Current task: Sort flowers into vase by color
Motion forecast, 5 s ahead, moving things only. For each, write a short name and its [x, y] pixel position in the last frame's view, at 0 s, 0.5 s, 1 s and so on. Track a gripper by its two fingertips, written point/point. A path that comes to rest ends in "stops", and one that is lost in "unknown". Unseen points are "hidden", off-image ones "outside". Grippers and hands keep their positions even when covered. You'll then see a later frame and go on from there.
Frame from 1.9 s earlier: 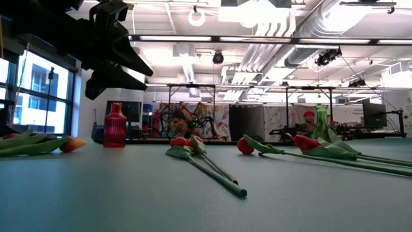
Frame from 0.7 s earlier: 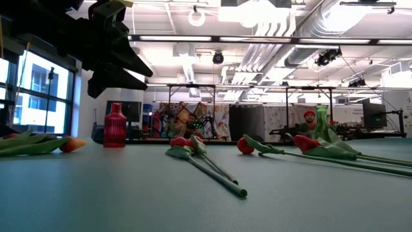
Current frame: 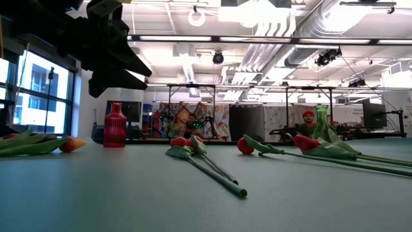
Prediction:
dark purple tulip: [23, 140] [23, 140] [23, 140] [23, 140] [23, 140] [23, 140] [23, 140] [23, 140] [23, 141] [30, 135] [48, 114]
robot's left gripper: [146, 87]/[150, 76] [145, 88]/[148, 77] [145, 87]/[148, 75] [139, 71]/[142, 59] [132, 68]/[134, 56] [118, 75]/[120, 63] [64, 117]/[70, 111] [38, 128]/[43, 125] [19, 150]/[25, 150] [35, 147]/[37, 147] [73, 116]/[74, 116]
robot's right gripper: outside outside outside outside outside [249, 21]/[254, 25] [229, 52]/[235, 55] [230, 54]/[234, 57] [232, 55]/[236, 58] [232, 55]/[236, 58] [212, 39]/[216, 44]

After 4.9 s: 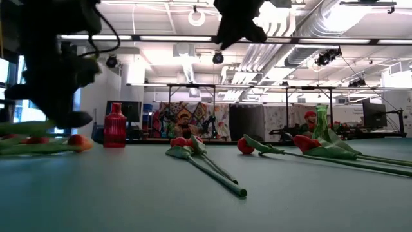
dark purple tulip: [39, 126] [84, 65] [150, 15] [175, 23] [198, 23] hidden hidden hidden hidden hidden hidden
robot's left gripper: [62, 127]/[63, 127] [128, 53]/[128, 53] outside outside outside outside outside outside outside stops
robot's right gripper: [218, 44]/[222, 49] [190, 8]/[193, 15] outside outside/[174, 2] outside outside outside outside outside outside outside

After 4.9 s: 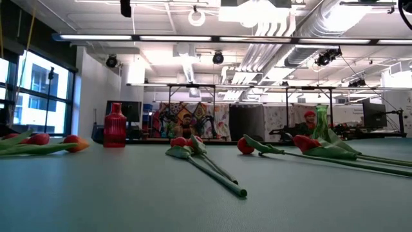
robot's left gripper: outside outside outside outside outside [167, 6]/outside [163, 15]/[166, 6] [161, 26]/[163, 18] [158, 30]/[161, 23] [149, 44]/[151, 36] [142, 55]/[143, 49]
robot's right gripper: outside outside outside outside outside outside outside outside outside outside [304, 56]/[311, 57]

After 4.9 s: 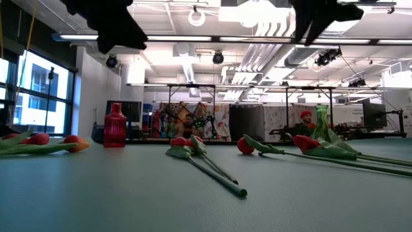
orange tulip: [348, 148] [348, 148] [349, 149] [355, 151] [360, 149] [358, 148] [357, 148] [351, 140] [325, 102] [299, 64] [292, 41]
robot's left gripper: [145, 49]/[147, 43] [130, 91]/[131, 84] [126, 94]/[126, 88] [128, 95]/[129, 89] [128, 96]/[130, 90] [130, 96]/[132, 90] [131, 97]/[133, 91] [131, 97]/[133, 91] [130, 97]/[132, 91] [126, 96]/[127, 89] [134, 97]/[136, 91]
robot's right gripper: [299, 44]/[306, 47] [306, 90]/[313, 90] [321, 141]/[329, 140] [327, 152]/[333, 151] [335, 149]/[335, 149] [330, 125]/[337, 125] [329, 141]/[335, 140] [324, 153]/[328, 152] [309, 137]/[309, 137] [276, 75]/[276, 75] [293, 31]/[293, 31]

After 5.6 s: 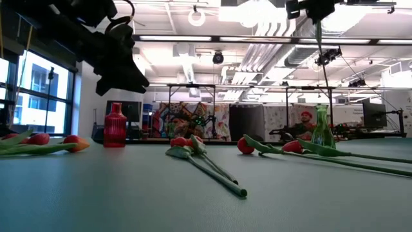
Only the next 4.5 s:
orange tulip: [319, 39] [316, 42] [317, 39] [316, 44] [311, 63] [312, 75] [312, 80] stops
robot's left gripper: [145, 92]/[148, 86] [146, 91]/[149, 86] [147, 92]/[149, 86] [146, 92]/[148, 87] [146, 92]/[148, 87] [146, 93]/[148, 88] [145, 93]/[148, 88] [105, 123]/[110, 117] [67, 117]/[73, 113] [70, 126]/[75, 123]
robot's right gripper: [315, 23]/[315, 23] [315, 25]/[315, 25] [316, 22]/[316, 22] [312, 27]/[312, 27] [304, 50]/[304, 50] [310, 62]/[311, 62] [307, 58]/[322, 55] [298, 29]/[312, 30] [286, 35]/[299, 37] [280, 42]/[293, 43]

